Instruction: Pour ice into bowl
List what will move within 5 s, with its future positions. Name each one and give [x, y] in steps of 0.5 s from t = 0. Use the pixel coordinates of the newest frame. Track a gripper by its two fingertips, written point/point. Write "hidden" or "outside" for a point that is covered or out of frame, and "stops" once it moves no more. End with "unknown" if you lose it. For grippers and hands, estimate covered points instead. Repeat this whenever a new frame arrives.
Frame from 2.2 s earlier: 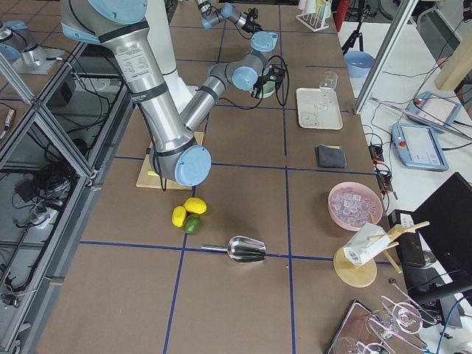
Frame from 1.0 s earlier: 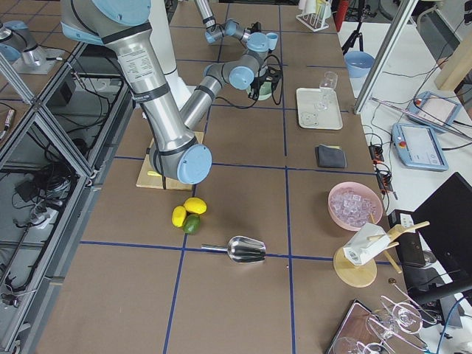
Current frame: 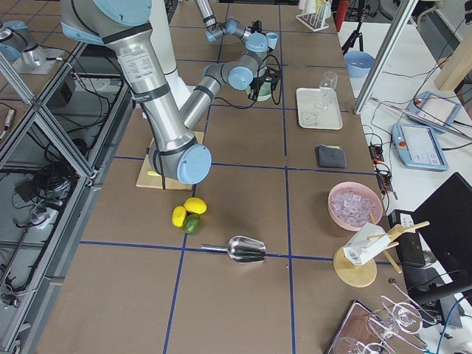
light blue cup: [271, 41] [272, 41] [273, 40] [275, 37] [277, 32] [279, 29] [279, 28] [273, 32] hidden hidden hidden
robot's left gripper: [272, 41]/[272, 50] [273, 40]/[274, 48] [274, 40]/[275, 48] [280, 35]/[280, 41] [284, 28]/[283, 34] [285, 27]/[283, 35] [285, 26]/[283, 35] [282, 29]/[280, 38] [271, 40]/[268, 51] [263, 53]/[260, 64] [263, 52]/[260, 64]
robot's right gripper: [255, 100]/[255, 100] [255, 99]/[255, 100] [255, 99]/[255, 100] [251, 100]/[251, 100] [243, 95]/[243, 96] [249, 90]/[249, 91] [256, 83]/[254, 91] [262, 82]/[258, 95] [262, 95]/[259, 110] [262, 100]/[259, 114] [262, 101]/[259, 116]

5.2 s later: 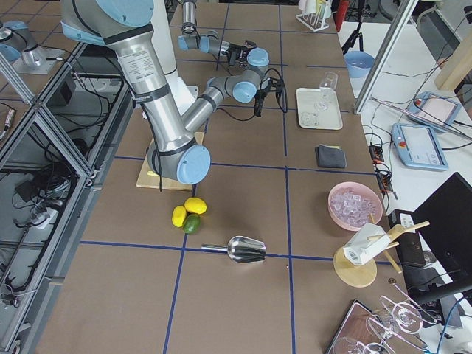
light blue cup: hidden hidden hidden hidden hidden [259, 49] [259, 43] [259, 36] stops
robot's left gripper: [263, 53]/[260, 63] [263, 53]/[260, 61] [263, 54]/[261, 60] [264, 55]/[261, 60] [264, 53]/[262, 58] [265, 50]/[263, 56] [267, 39]/[264, 46] [269, 30]/[265, 39] [267, 29]/[263, 39] [265, 31]/[262, 39] [263, 33]/[263, 40]
robot's right gripper: [262, 101]/[259, 116] [261, 101]/[259, 116] [261, 101]/[259, 116] [261, 100]/[259, 115] [261, 100]/[258, 114] [261, 99]/[258, 114] [258, 96]/[256, 111] [256, 95]/[254, 110] [255, 94]/[253, 108] stops

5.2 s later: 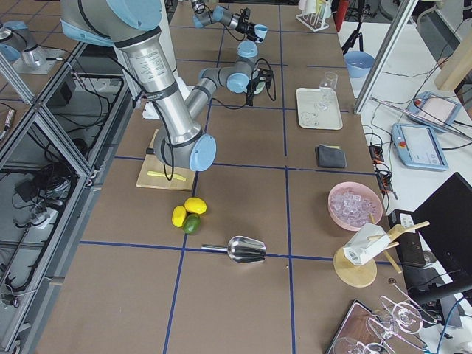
light green bowl: [253, 84] [253, 84] [253, 84] [253, 84] [253, 84] [253, 84] [253, 83] [252, 83] [255, 83] [258, 83] [258, 104]
robot's left gripper: [263, 34]/[263, 40] [264, 36]/[264, 42] [264, 36]/[264, 43] [264, 37]/[264, 44] [263, 36]/[263, 45] [263, 37]/[262, 45] [263, 35]/[263, 44] [267, 30]/[266, 40] [271, 25]/[270, 35] [278, 14]/[276, 25] [284, 2]/[280, 14]
robot's right gripper: [254, 91]/[251, 105] [257, 84]/[254, 98] [258, 81]/[256, 94] [257, 84]/[254, 96] [253, 86]/[251, 97] [250, 93]/[250, 97] [249, 94]/[249, 96] [250, 92]/[250, 93] [251, 89]/[251, 90] [257, 90]/[257, 91] [258, 111]/[258, 112]

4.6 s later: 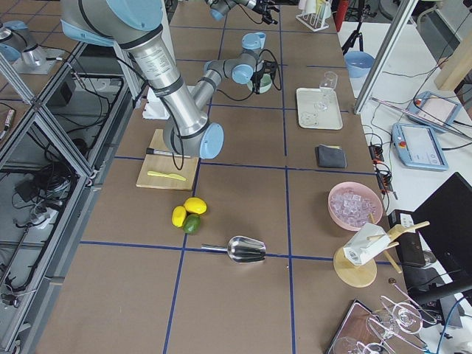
light green bowl: [259, 83] [258, 108] [256, 132] [253, 159] [250, 186] [249, 194] [249, 194] hidden hidden hidden hidden
robot's left gripper: [280, 11]/[278, 23] [284, 0]/[280, 12] outside/[276, 8] outside/[275, 8] outside/[275, 8] outside/[275, 8] [279, 1]/[273, 11] [277, 2]/[271, 12] [271, 5]/[266, 13] [266, 6]/[262, 12] outside/[264, 1]
robot's right gripper: [258, 93]/[258, 93] [257, 116]/[257, 118] [255, 150]/[255, 152] [253, 188]/[253, 189] [249, 201]/[249, 203] [256, 200]/[256, 218] [268, 200]/[271, 221] [270, 201]/[277, 224] [261, 218]/[266, 244] [260, 218]/[265, 245] [260, 221]/[265, 247]

